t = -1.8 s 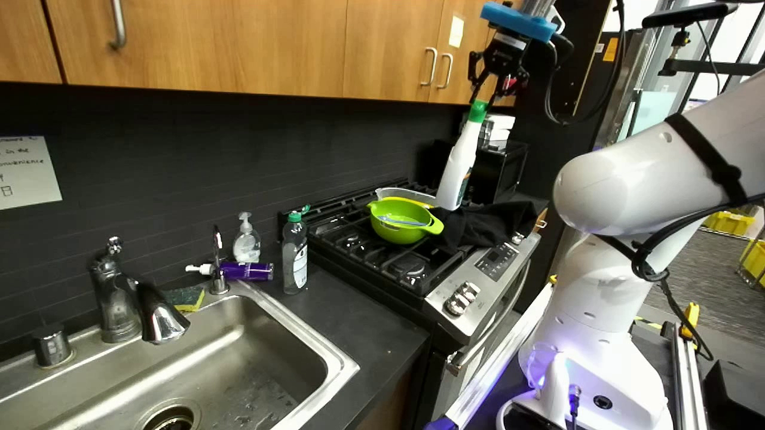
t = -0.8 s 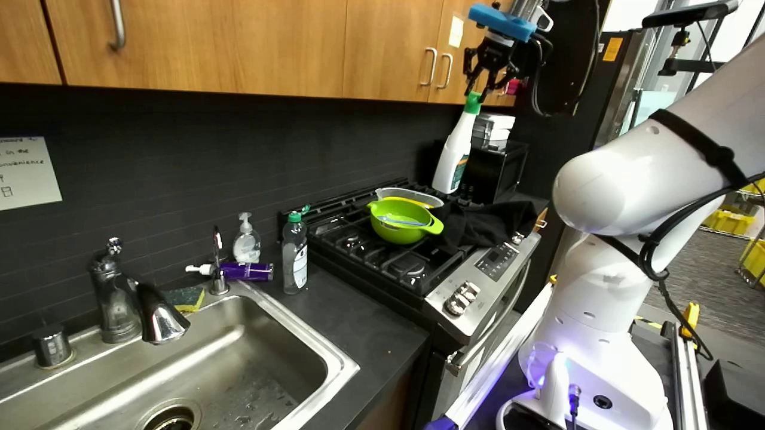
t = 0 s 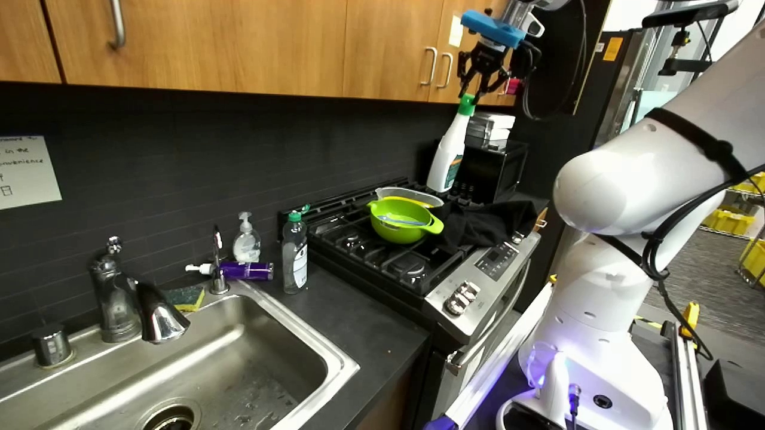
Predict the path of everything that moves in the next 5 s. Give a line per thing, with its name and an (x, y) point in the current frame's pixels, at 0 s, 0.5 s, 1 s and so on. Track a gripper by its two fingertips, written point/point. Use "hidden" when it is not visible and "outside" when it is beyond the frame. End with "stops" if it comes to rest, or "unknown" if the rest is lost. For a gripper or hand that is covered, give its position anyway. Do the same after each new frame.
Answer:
white spray bottle with green nozzle: (451, 149) (445, 153) (441, 154) (440, 155) (438, 164) (438, 170) (439, 168) (433, 162) stops
gripper: (473, 105)/(462, 99) (468, 110)/(457, 104) (460, 109)/(449, 104) (460, 111)/(449, 106) (454, 124)/(443, 120) (456, 127)/(445, 123) (456, 126)/(447, 121) (451, 122)/(442, 117) stops

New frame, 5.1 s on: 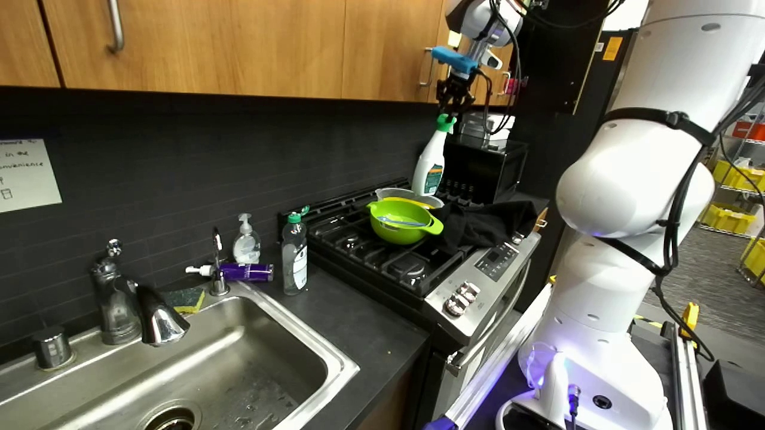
white spray bottle with green nozzle: (430, 162) (432, 163) (432, 166) (432, 168) (432, 171) (432, 174) (432, 175) stops
gripper: (449, 122)/(441, 117) (450, 123)/(442, 118) (450, 126)/(442, 121) (449, 130)/(441, 125) (448, 133)/(440, 128) (448, 136)/(440, 132) (448, 140)/(440, 135) (448, 141)/(441, 137) (447, 145)/(439, 141) stops

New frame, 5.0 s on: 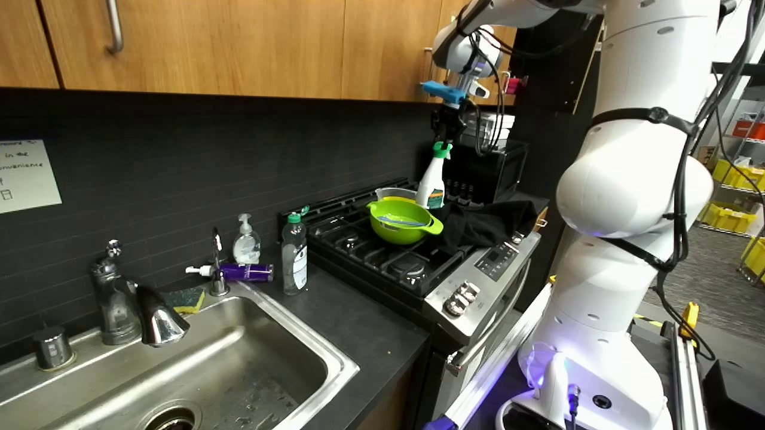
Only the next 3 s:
gripper: (445, 149)/(437, 145) (448, 149)/(434, 142) (453, 141)/(434, 131) (477, 128)/(459, 113) (491, 143)/(463, 130) (518, 123)/(479, 122) (521, 110)/(480, 114)

